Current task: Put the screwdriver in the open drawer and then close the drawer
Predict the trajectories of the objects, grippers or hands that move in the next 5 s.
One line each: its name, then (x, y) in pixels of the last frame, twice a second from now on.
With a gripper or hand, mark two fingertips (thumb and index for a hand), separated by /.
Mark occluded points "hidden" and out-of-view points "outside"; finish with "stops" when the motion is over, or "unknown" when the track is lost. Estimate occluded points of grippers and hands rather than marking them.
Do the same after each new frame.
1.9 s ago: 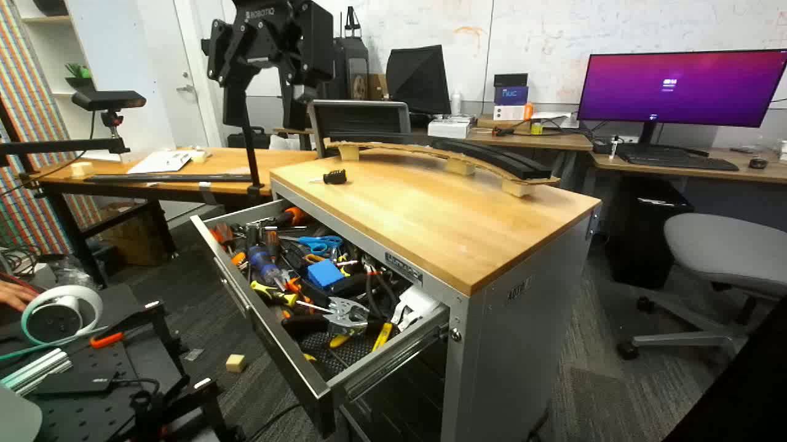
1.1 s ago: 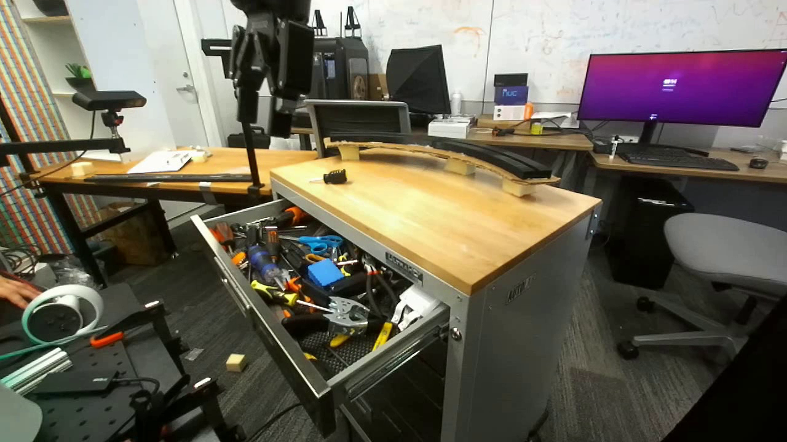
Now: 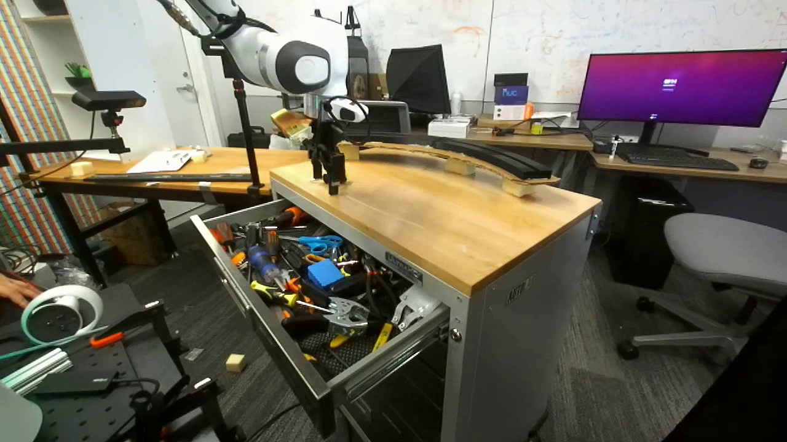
stubby black and yellow screwdriver: (332, 178) (331, 175) (326, 175) (314, 179) (295, 196) (289, 223) (288, 228) hidden hidden hidden hidden
grey metal tool drawer: (310, 286) (310, 286) (310, 286) (310, 286) (310, 286) (310, 286) (310, 286) (310, 286) (312, 285) (333, 276) (337, 274)
human hand: (27, 307)/(42, 295) (27, 307)/(42, 295) (26, 307)/(41, 295) (26, 306)/(40, 295) (26, 305)/(39, 295) (25, 307)/(38, 296) (21, 308)/(35, 297) (20, 307)/(33, 297) (19, 306)/(32, 296) (10, 303)/(23, 293) (3, 300)/(11, 291)
gripper: (334, 194)/(319, 180) (339, 173)/(326, 160) (351, 186)/(343, 177) (326, 192)/(325, 191) (305, 204)/(303, 203) (319, 195)/(309, 193) (293, 196)/(283, 196) (241, 286)/(237, 272) (230, 323)/(221, 308) (253, 297)/(253, 297) (254, 297)/(254, 297)

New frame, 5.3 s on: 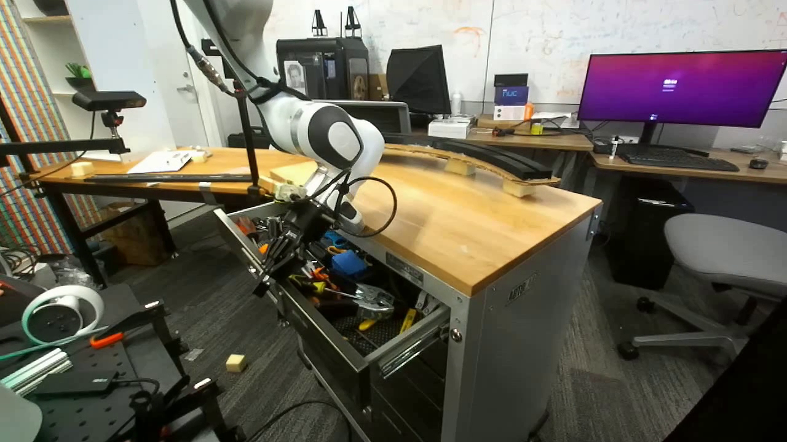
grey metal tool drawer: (337, 274) (347, 269) (348, 269) (348, 269) (348, 269) (348, 269) (348, 269) (348, 269) (349, 268) (357, 265) (392, 250)
gripper: (257, 296)/(257, 296) (274, 294)/(274, 294) (269, 289)/(269, 288) (261, 275)/(261, 275) (247, 262)/(247, 262) (271, 246)/(267, 241) (294, 199)/(291, 198) (320, 236)/(301, 230) (280, 285)/(265, 275) (300, 307)/(295, 301) (337, 283)/(337, 283)

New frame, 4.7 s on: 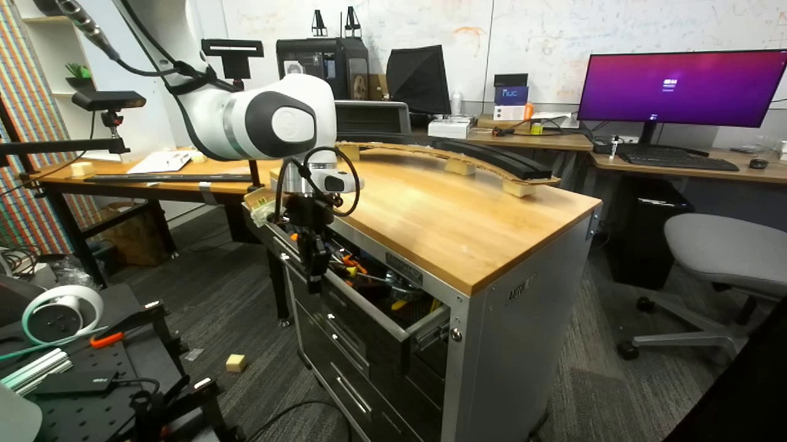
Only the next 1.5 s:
grey metal tool drawer: (373, 258) (406, 244) stops
gripper: (315, 294)/(314, 293) (352, 276)/(352, 276) (366, 269)/(363, 265) (363, 238)/(352, 226)

